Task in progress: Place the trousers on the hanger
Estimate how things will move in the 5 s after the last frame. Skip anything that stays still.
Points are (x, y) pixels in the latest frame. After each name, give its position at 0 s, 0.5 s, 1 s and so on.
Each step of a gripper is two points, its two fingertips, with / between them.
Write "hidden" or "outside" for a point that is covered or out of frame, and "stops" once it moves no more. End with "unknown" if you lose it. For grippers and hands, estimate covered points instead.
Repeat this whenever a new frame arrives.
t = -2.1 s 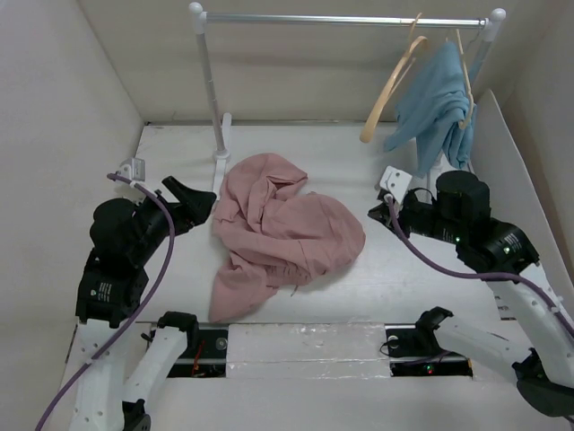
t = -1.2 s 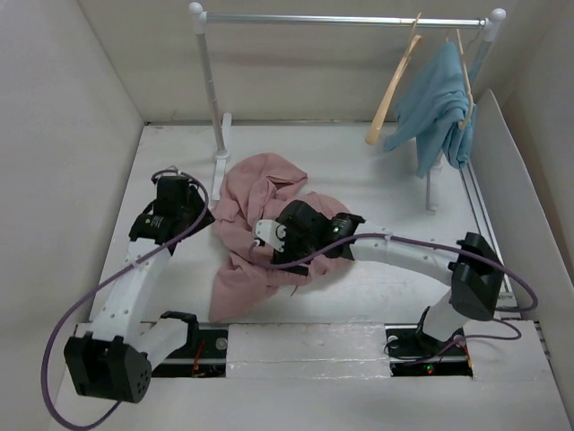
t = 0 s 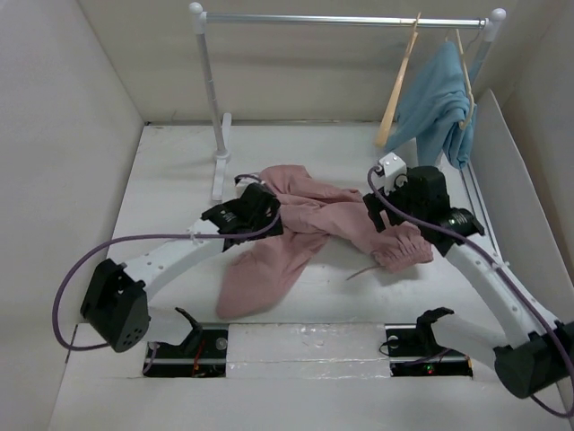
pink trousers: (311, 235) (309, 236) (309, 231) (295, 199) (311, 220) (273, 220) (271, 202) (311, 246) (311, 247) (312, 246) (316, 231)
robot's left gripper: (250, 232)/(278, 228) (249, 261)/(274, 255) (259, 249)/(261, 249) (178, 189)/(181, 187) (153, 192)/(155, 190) (156, 138)/(158, 136) (129, 119)/(132, 117) (192, 244)/(216, 234) (181, 204)/(204, 191) (196, 230)/(213, 218) (212, 192)/(214, 190)
robot's right gripper: (370, 214)/(394, 198) (371, 254)/(394, 240) (375, 268)/(381, 264) (379, 175)/(379, 175) (427, 186)/(427, 186) (321, 172)/(321, 172) (398, 150)/(398, 150) (434, 218)/(434, 218) (436, 230)/(436, 230) (430, 234)/(430, 234) (441, 200)/(441, 200)

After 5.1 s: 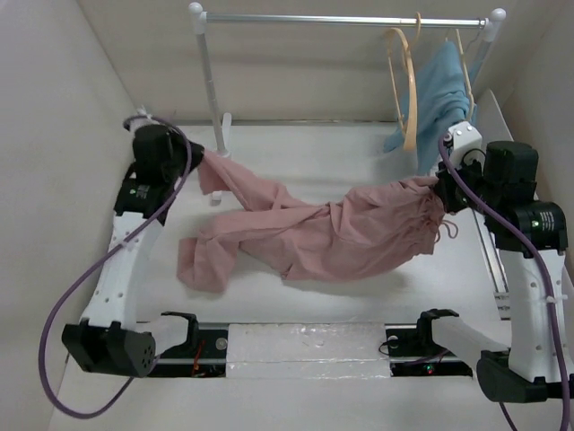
pink trousers: (317, 228) (292, 209) (299, 219) (293, 222) (296, 212) (285, 227) (283, 228) (283, 228) (282, 224) stops
robot's left gripper: (200, 149)/(201, 147) (141, 109)/(143, 107) (139, 149)/(141, 147) (139, 155)/(140, 153) (118, 142)/(119, 140) (130, 239)/(136, 222) (150, 190)/(169, 166) (168, 202)/(186, 189) (163, 184)/(164, 182) (159, 166)/(175, 147) (244, 218)/(265, 209)
robot's right gripper: (436, 187)/(436, 187) (410, 188)/(410, 188) (443, 205)/(443, 205) (442, 199)/(442, 199) (441, 181)/(441, 181) (428, 194)/(436, 196) (424, 202)/(430, 202) (396, 245)/(408, 241) (389, 262)/(408, 255) (393, 248)/(419, 249) (413, 240)/(413, 240)

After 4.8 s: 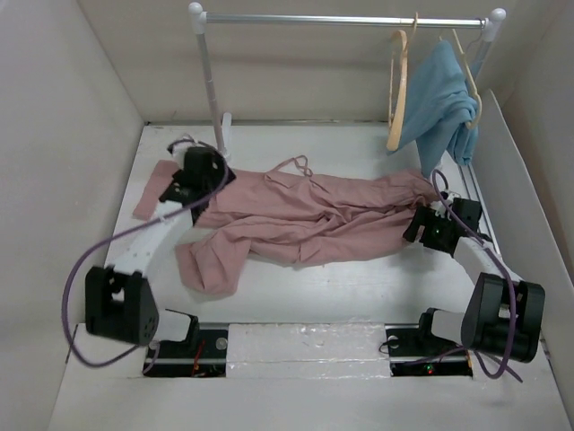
pink trousers: (279, 221) (279, 221) (289, 231) (294, 236) (295, 236) (295, 236) (295, 235) (295, 234) (291, 236) stops
robot's left gripper: (206, 187)/(226, 172) (247, 225)/(268, 217) (242, 215)/(265, 208) (200, 218)/(221, 206) (181, 263)/(194, 236) (177, 269)/(186, 247) (172, 237)/(173, 234) (109, 183)/(110, 180) (126, 227)/(127, 225) (107, 201)/(108, 198) (110, 228)/(127, 206)
robot's right gripper: (404, 235)/(426, 241) (417, 239)/(417, 239) (429, 270)/(429, 270) (420, 256)/(420, 256) (375, 260)/(380, 255) (358, 262)/(363, 253) (358, 258)/(362, 250) (364, 255)/(369, 248) (368, 255)/(374, 247) stops

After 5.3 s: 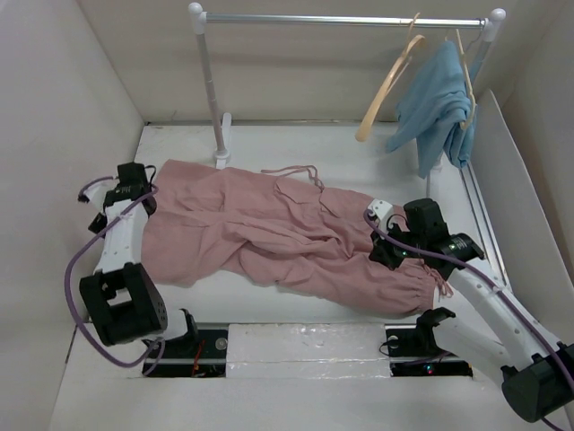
pink trousers: (284, 239) (283, 239) (283, 239) (288, 238) (293, 237) stops
robot's left gripper: (117, 246)/(130, 225) (107, 293)/(110, 269) (126, 280)/(128, 272) (131, 252)/(131, 250) (157, 196)/(157, 194) (165, 188)/(166, 186) (161, 196)/(162, 194) (159, 196)/(160, 194) (160, 196)/(161, 193) (161, 197)/(162, 194) (154, 197)/(155, 195)
robot's right gripper: (369, 257)/(369, 257) (367, 259)/(371, 253) (366, 260)/(374, 251) (374, 275)/(390, 268) (387, 307)/(406, 308) (374, 313)/(395, 319) (381, 303)/(381, 303) (380, 296)/(401, 304) (411, 236)/(433, 244) (437, 239)/(463, 247) (452, 225)/(453, 225)

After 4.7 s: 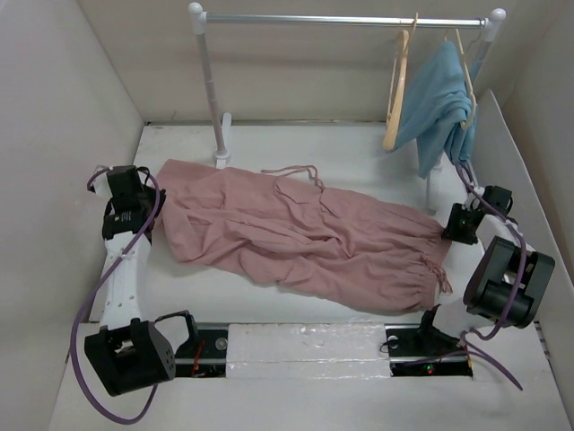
pink trousers: (294, 237) (299, 231) (302, 224) (303, 224) (304, 224) (302, 224) (279, 221) (277, 219) (278, 207) (292, 195) (295, 196)
robot's left gripper: (159, 196)/(160, 194) (151, 199)/(152, 197) (149, 197)/(150, 195) (153, 195)/(154, 193) (151, 195)/(152, 193) (128, 203)/(129, 200) (106, 227)/(107, 224) (109, 206)/(111, 204) (121, 166)/(122, 164) (143, 148)/(144, 146) (143, 183)/(163, 164)
robot's right gripper: (444, 236)/(451, 238) (462, 193)/(462, 193) (456, 205)/(480, 212) (438, 260)/(457, 272) (444, 253)/(454, 259) (443, 256)/(443, 256) (431, 232)/(431, 232) (437, 240)/(437, 240) (439, 230)/(439, 230) (442, 198)/(442, 198) (432, 185)/(454, 194)

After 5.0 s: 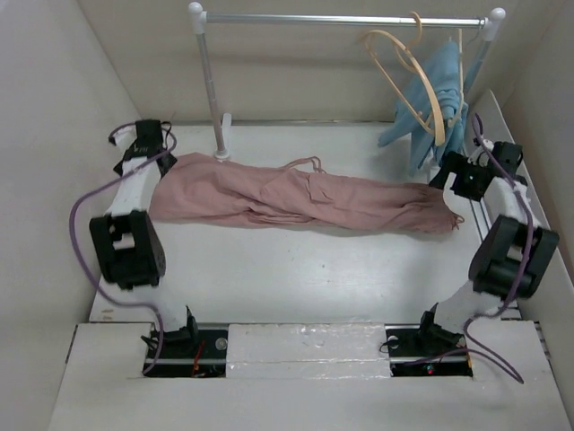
pink trousers: (295, 197) (292, 197) (292, 196) (292, 197) (290, 209) (281, 229) (279, 233) (279, 235) (279, 237) (294, 232) (341, 226)
robot's left gripper: (143, 187)/(162, 168) (160, 229)/(173, 207) (172, 218)/(175, 213) (167, 213)/(168, 211) (148, 220)/(149, 218) (131, 256)/(147, 235) (185, 194)/(209, 176) (192, 220)/(213, 204) (201, 194)/(225, 177) (235, 207)/(258, 197) (287, 247)/(311, 249)
robot's right gripper: (430, 184)/(453, 192) (392, 226)/(409, 224) (415, 237)/(434, 246) (432, 226)/(432, 226) (441, 236)/(441, 236) (414, 260)/(435, 266) (425, 219)/(449, 225) (426, 241)/(448, 249) (435, 249)/(464, 258) (433, 255)/(433, 255) (489, 181)/(490, 182)

